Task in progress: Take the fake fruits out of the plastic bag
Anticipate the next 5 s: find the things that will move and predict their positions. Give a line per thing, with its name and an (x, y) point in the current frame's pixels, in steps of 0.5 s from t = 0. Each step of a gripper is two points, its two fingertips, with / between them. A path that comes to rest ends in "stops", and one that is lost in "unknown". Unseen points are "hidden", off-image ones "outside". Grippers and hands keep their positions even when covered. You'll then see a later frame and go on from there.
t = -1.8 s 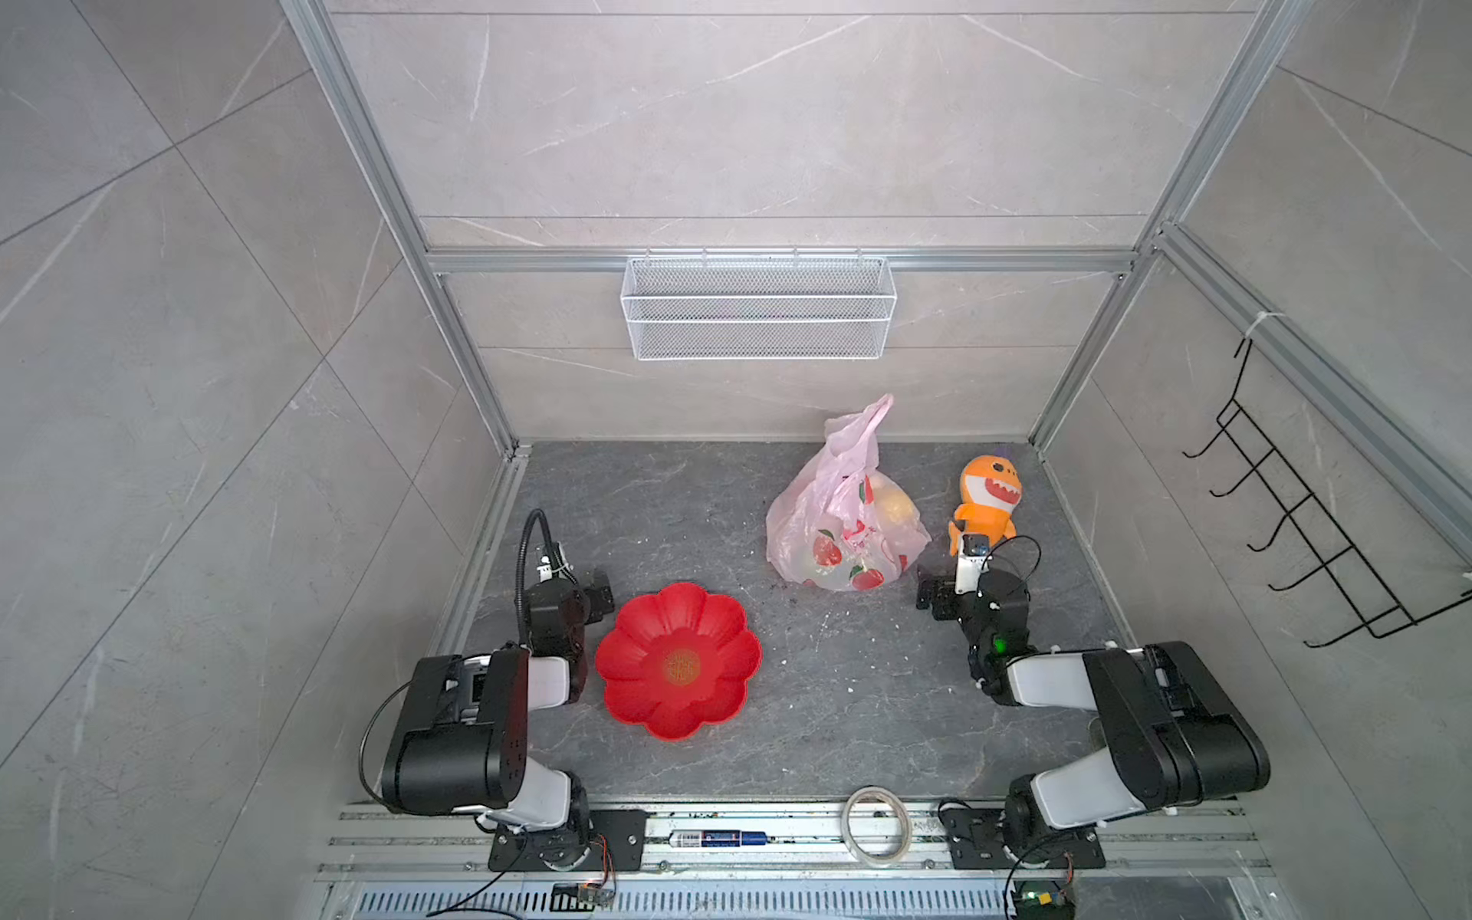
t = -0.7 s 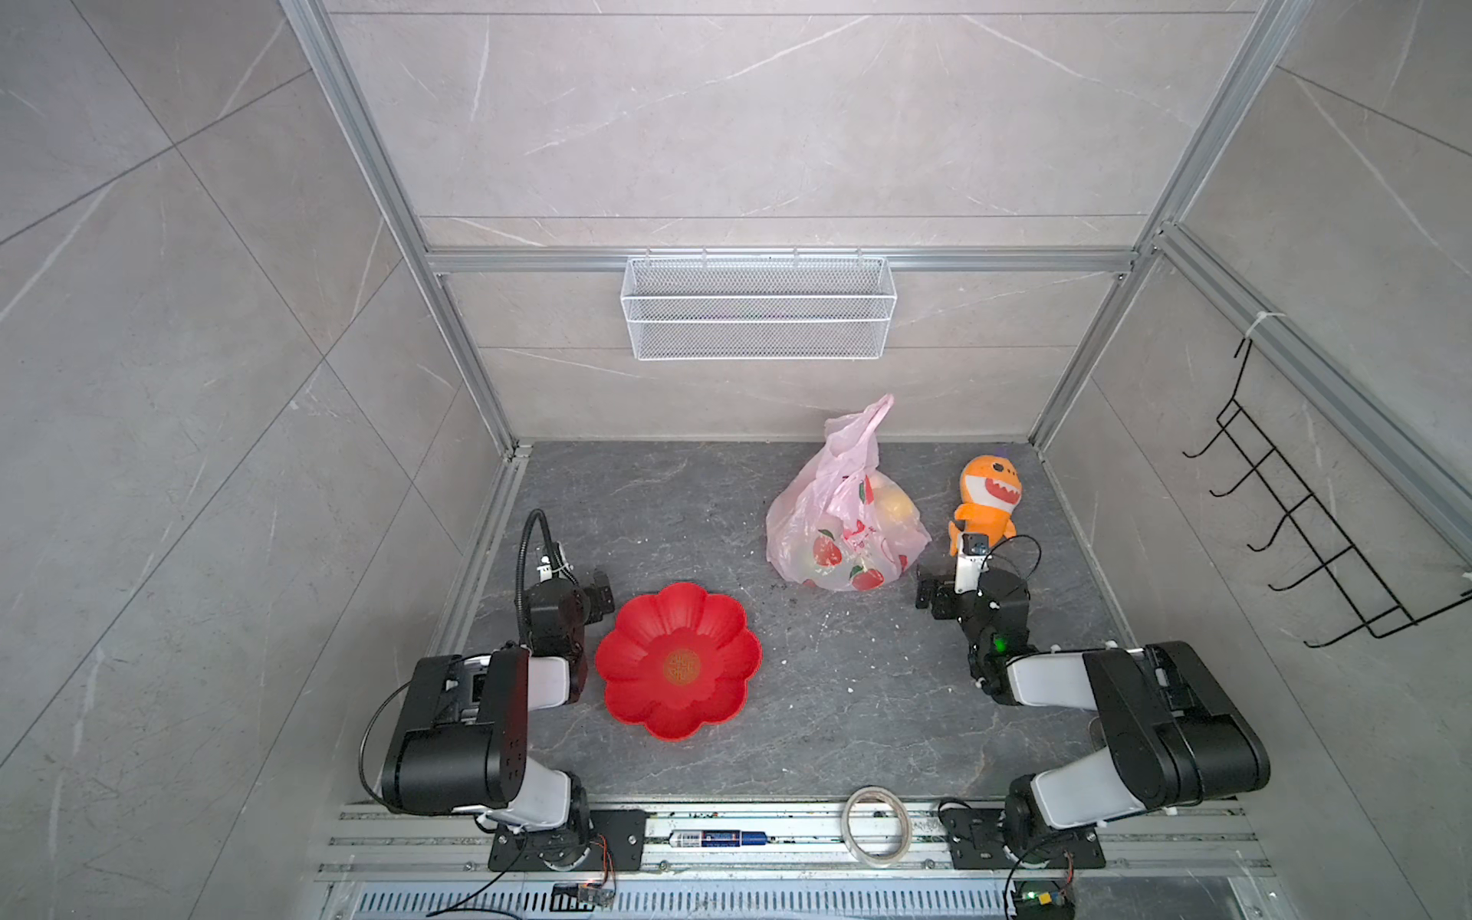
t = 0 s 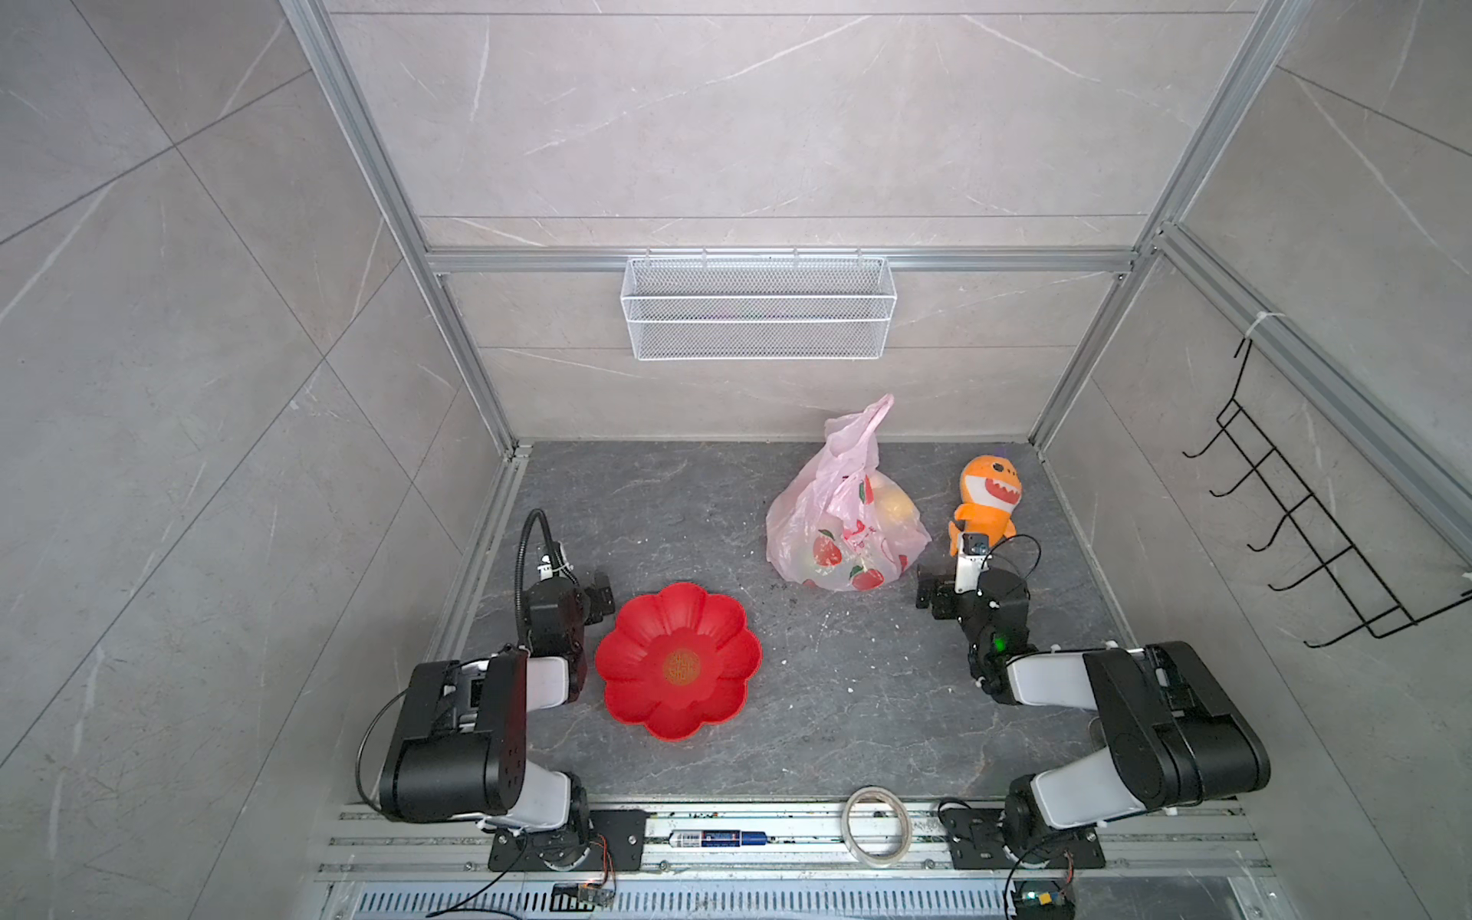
red flower-shaped bowl: (678, 660) (678, 660) (678, 660) (678, 660) (678, 660) (675, 660) (719, 656) (817, 655) (858, 660) (885, 661) (886, 660)
robot's left gripper: (542, 585)/(597, 572) (513, 560)/(566, 531) (529, 599)/(581, 564) (541, 610)/(593, 575) (544, 609)/(594, 575) (544, 609)/(594, 575) (545, 612)/(595, 579) (559, 608)/(611, 577) (658, 530)/(712, 519) (744, 493)/(794, 497) (794, 478)/(838, 489)
robot's right gripper: (919, 566)/(973, 565) (967, 536)/(1026, 557) (900, 589)/(957, 597) (785, 651)/(821, 650) (735, 654)/(766, 657) (735, 663)/(750, 665) (762, 658)/(763, 658) (880, 665)/(882, 666) (923, 677)/(928, 679) (953, 682)/(992, 698) (954, 636)/(997, 650)

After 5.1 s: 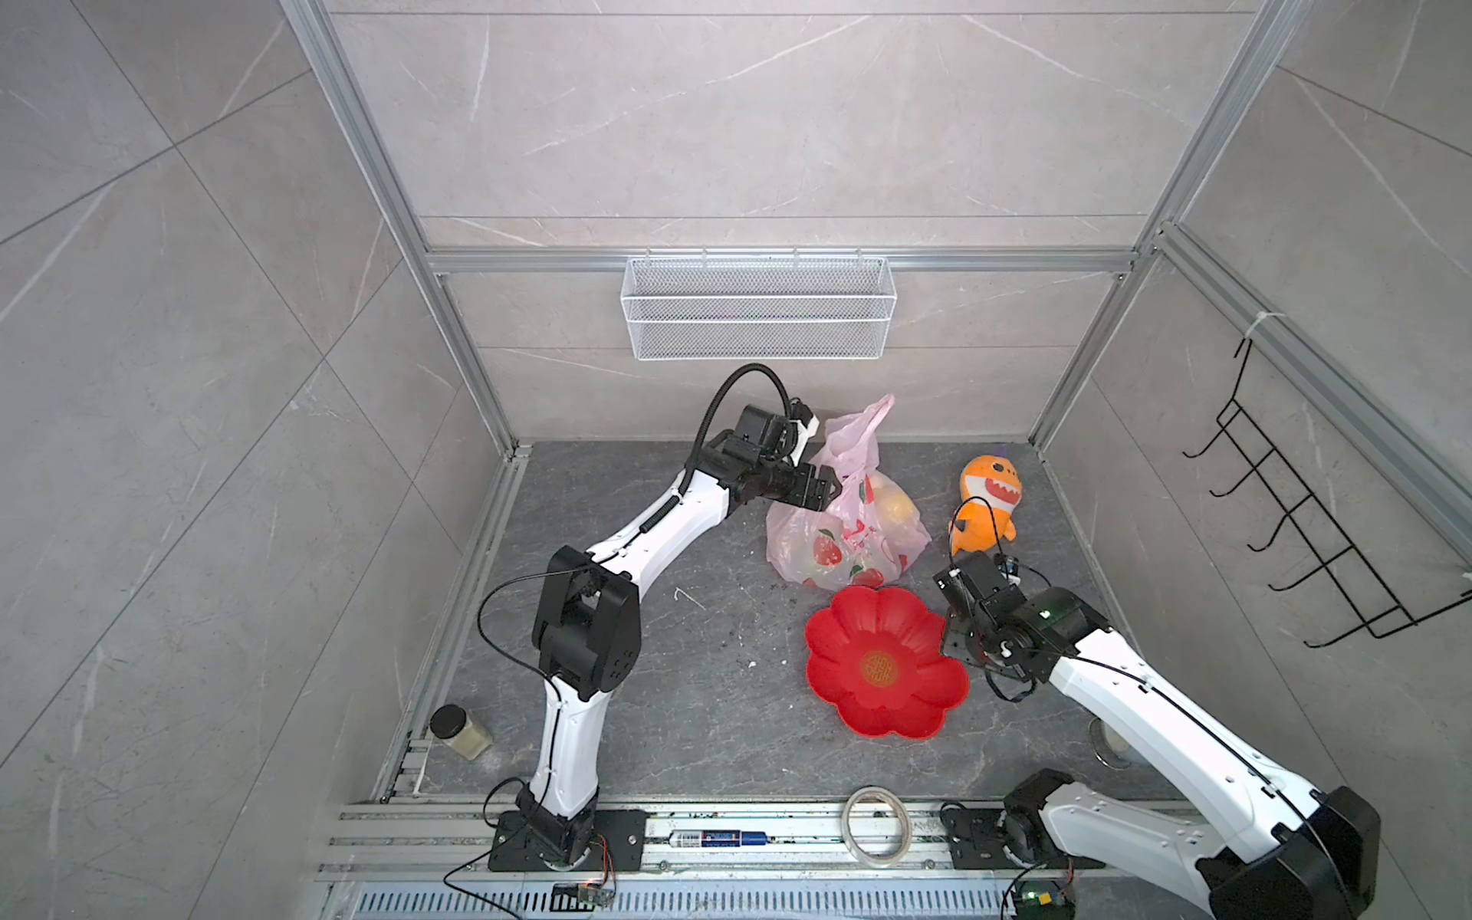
red flower-shaped bowl: (886, 660) (886, 660) (886, 660) (886, 660) (886, 660) (886, 660) (886, 660) (859, 653) (851, 615) (860, 603) (860, 603)
pink plastic bag: (844, 511) (844, 511) (828, 504) (741, 534) (678, 596) (682, 600) stops
large yellow-orange fruit: (892, 504) (892, 504) (886, 501) (787, 515) (711, 557) (713, 558) (715, 559) (715, 559) (711, 557) (711, 557) hidden
robot's left gripper: (801, 479)/(843, 490) (835, 478)/(836, 479) (755, 482)/(756, 482) (663, 522)/(663, 522) (618, 597)/(619, 597) (654, 607)/(662, 606) (659, 598)/(673, 597) (659, 597)/(674, 595) (647, 594)/(664, 592) (619, 583)/(662, 576) (676, 535)/(724, 539)
robot's right gripper: (953, 636)/(997, 650) (949, 627)/(991, 641) (923, 624)/(964, 634) (901, 627)/(940, 635) (889, 628)/(927, 634) (949, 687)/(991, 705) (936, 699)/(958, 714) (928, 676)/(935, 682) (919, 621)/(922, 623) (930, 591)/(954, 605) (901, 580)/(926, 589)

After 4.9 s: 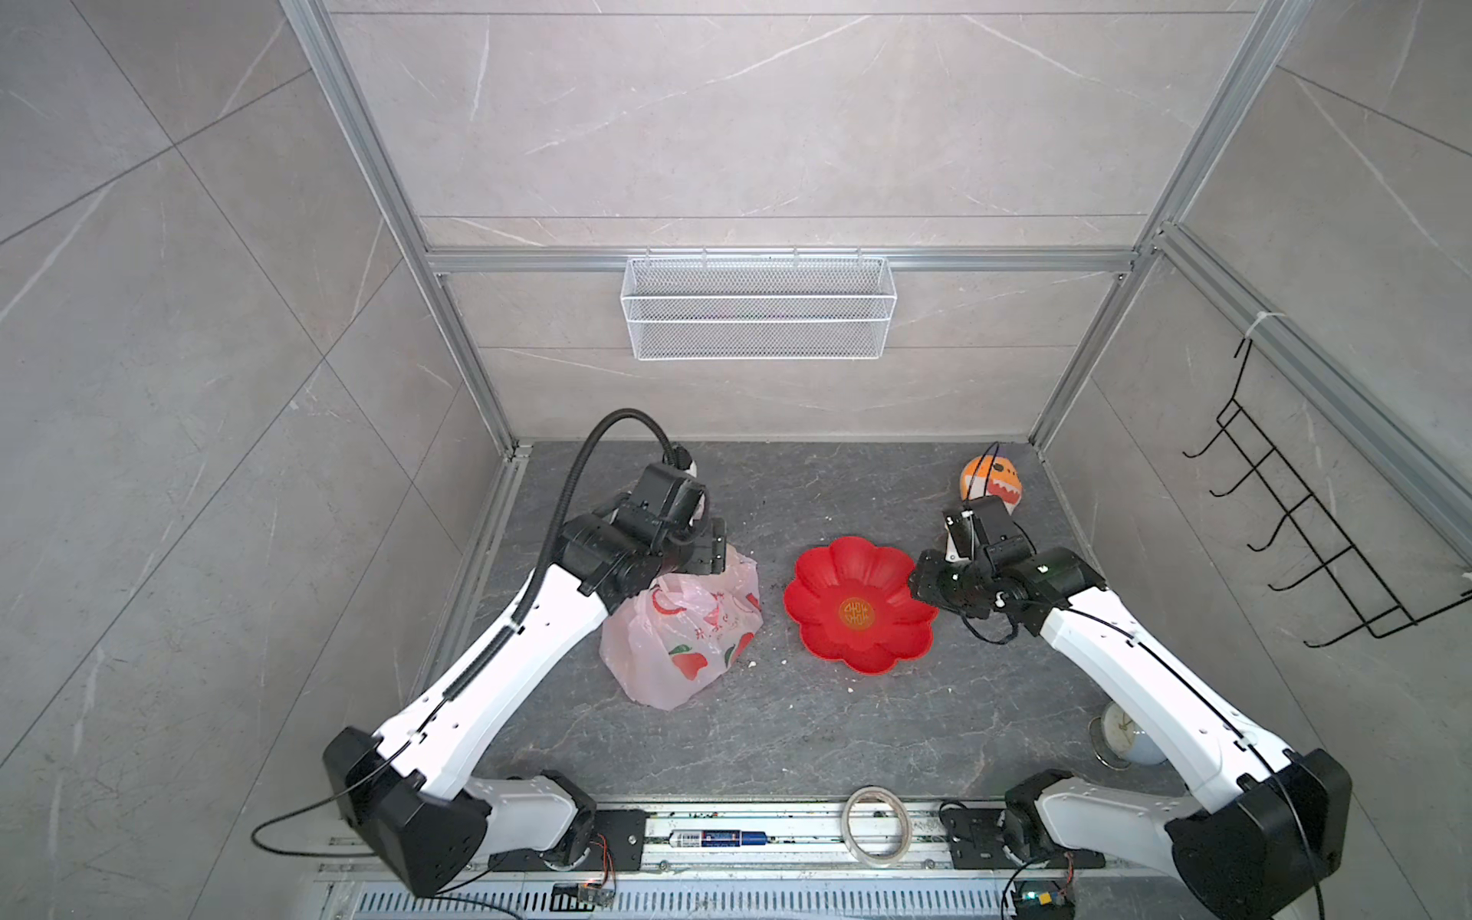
robot's left gripper: (670, 538)/(721, 540) (663, 561)/(663, 561) (627, 635)/(628, 635) (649, 660)/(650, 660) (659, 684)/(667, 681) (646, 689)/(653, 685) (640, 692)/(647, 687) (623, 703)/(648, 687) (606, 651)/(652, 627) (603, 573)/(654, 556) (616, 599)/(667, 587)
robot's right gripper: (908, 580)/(934, 589) (785, 553)/(811, 553) (659, 571)/(692, 563) (653, 587)/(690, 577) (656, 601)/(693, 591) (653, 598)/(692, 587) (634, 580)/(670, 571) (679, 595)/(686, 594) (708, 598)/(712, 597) (730, 617)/(734, 616) (755, 610)/(758, 609)

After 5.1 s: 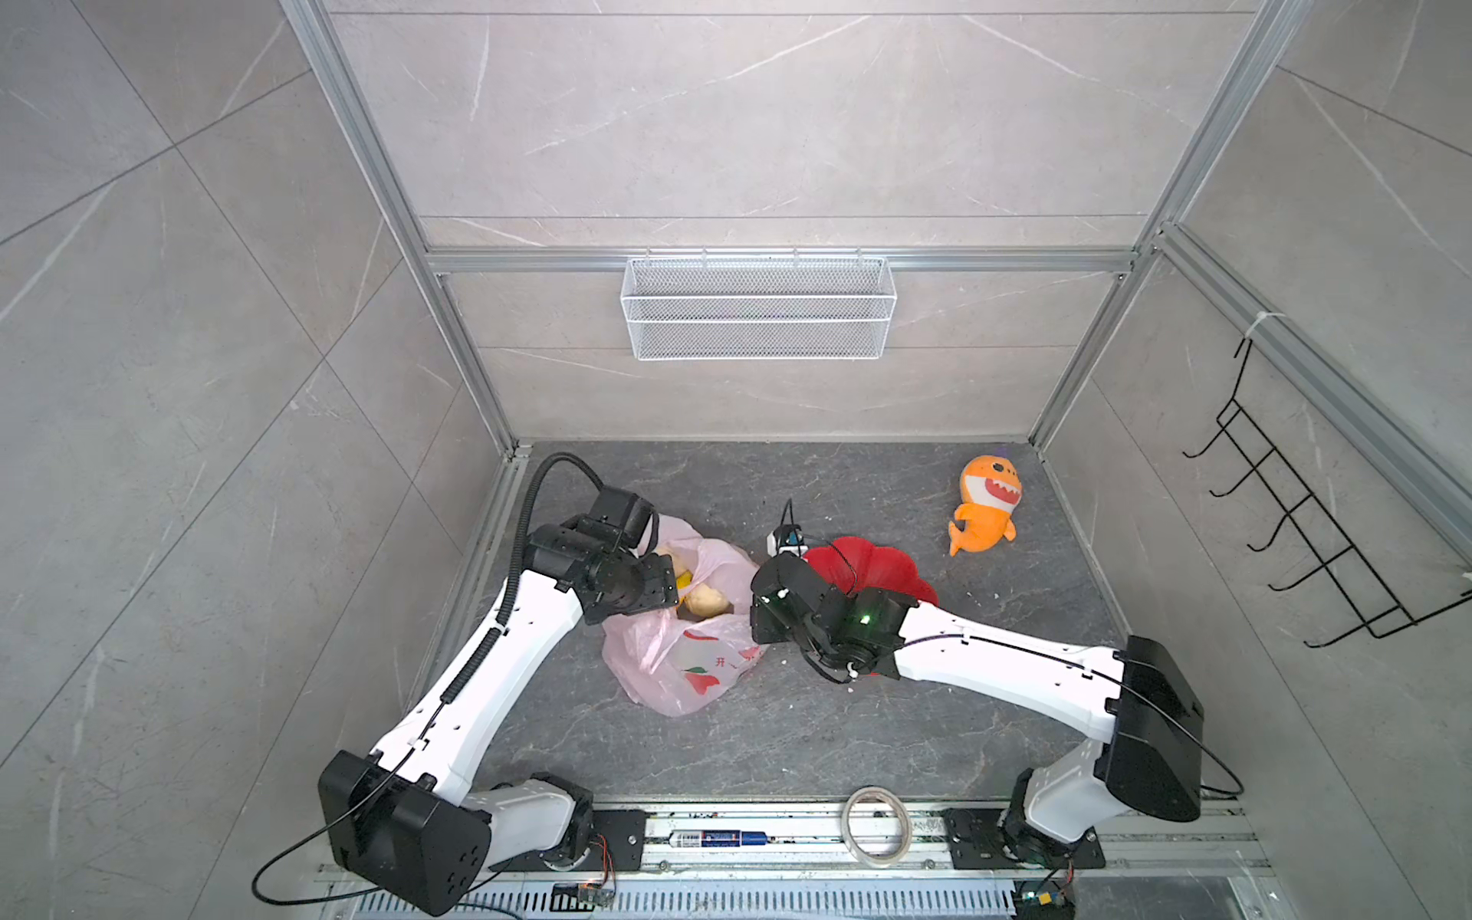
yellow banana: (676, 593) (680, 590) (676, 602) (674, 611) (669, 621) stops
robot's left gripper: (621, 605)/(672, 592) (647, 617)/(695, 599) (665, 682)/(704, 667) (654, 710)/(670, 704) (641, 707)/(645, 705) (638, 721)/(639, 720) (644, 725)/(645, 725) stops
robot's right gripper: (759, 602)/(763, 601) (771, 597)/(775, 597) (765, 609)/(770, 609) (762, 610)/(767, 610) (782, 628)/(787, 628) (762, 625)/(788, 622) (711, 639)/(726, 632) (679, 653)/(696, 645) (671, 667)/(707, 649) stops

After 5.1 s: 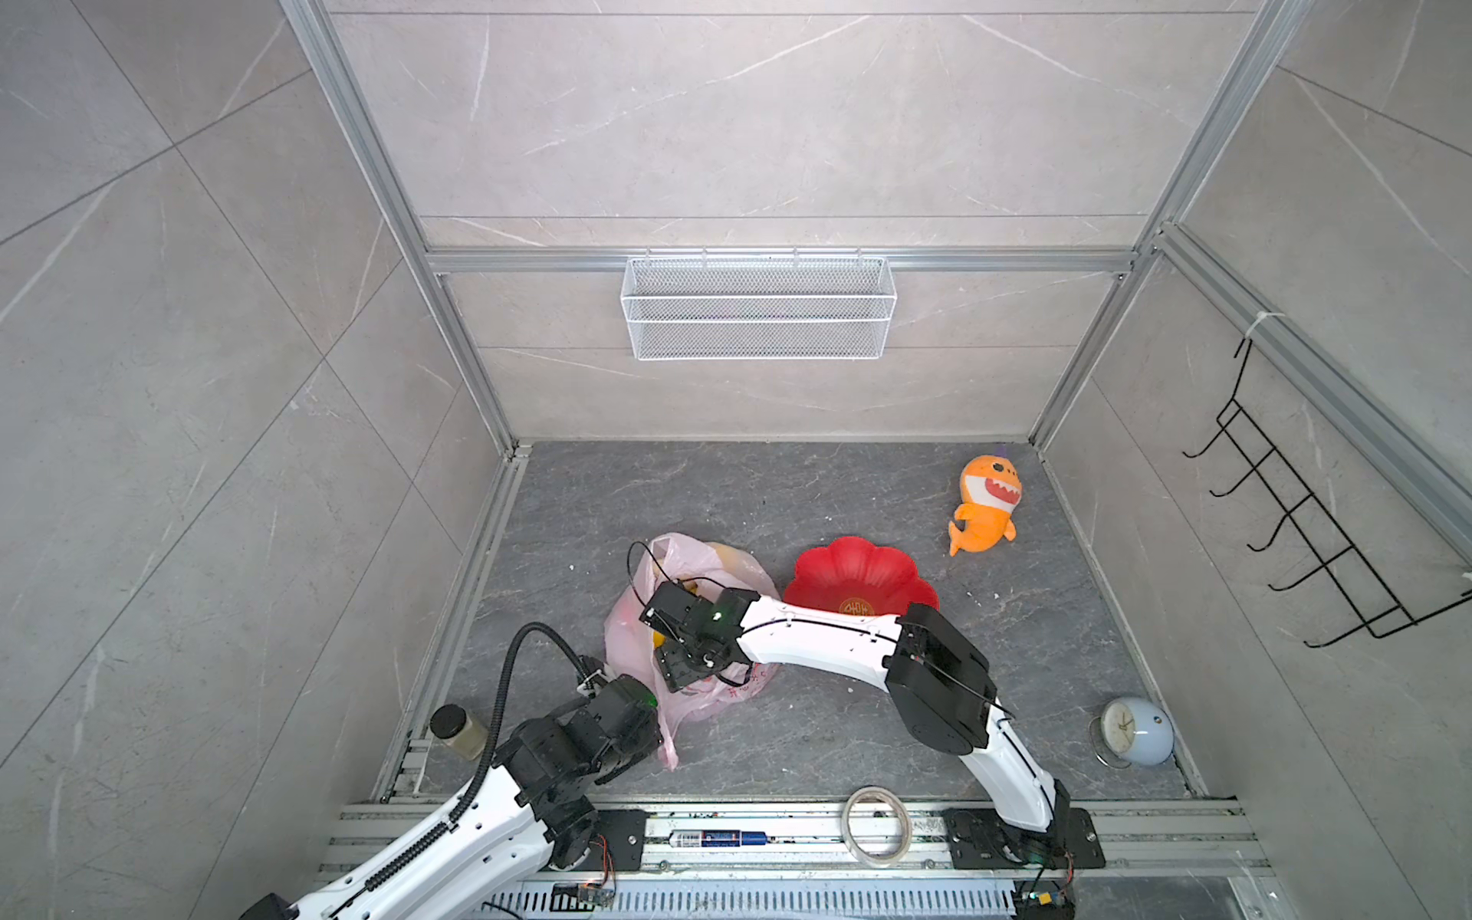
dark-speckled green fruit: hidden hidden hidden (695, 621) (739, 595) (835, 559) hidden hidden hidden (856, 584) (856, 584)
robot's left gripper: (647, 732)/(648, 731) (647, 733)/(648, 733) (647, 726)/(648, 726) (657, 705)/(658, 704) stops
robot's right gripper: (670, 673)/(708, 655) (673, 666)/(706, 651) (671, 656)/(704, 640) (680, 650)/(714, 634) (724, 626)/(758, 610) (825, 573)/(861, 566) (844, 581)/(877, 579) (838, 589)/(870, 587) (839, 597)/(871, 596) (838, 600)/(877, 598) (840, 557)/(872, 551)

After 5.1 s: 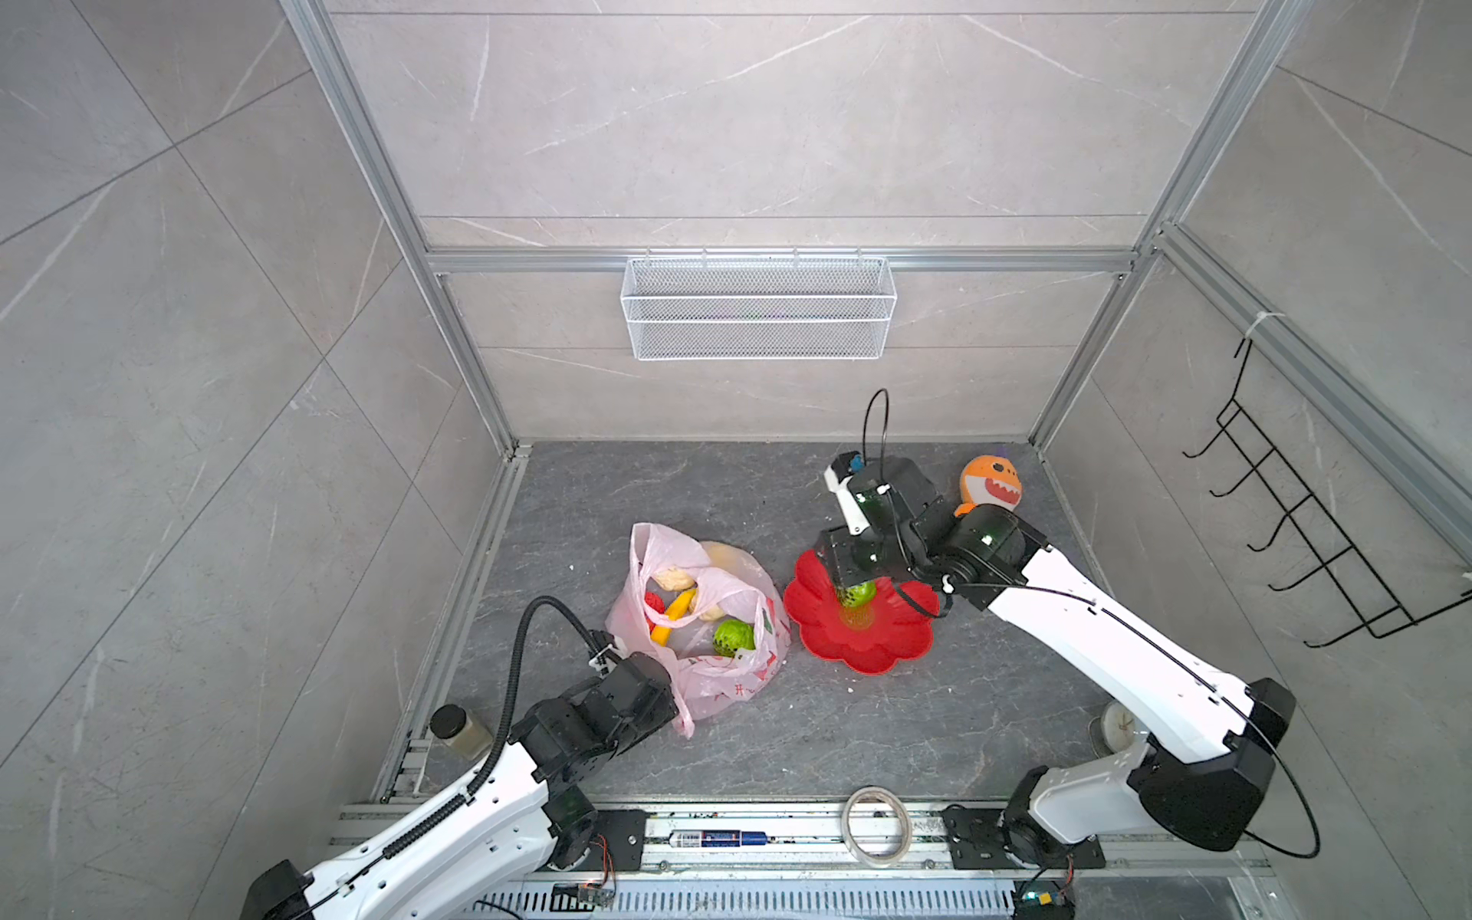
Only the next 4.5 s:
robot's right gripper: (816, 552)/(844, 543) (712, 646)/(727, 636) (690, 644)/(704, 636) (698, 605)/(725, 596) (692, 597)/(731, 586) (696, 597)/(736, 593) (689, 591)/(729, 591) (687, 587)/(729, 590) stops

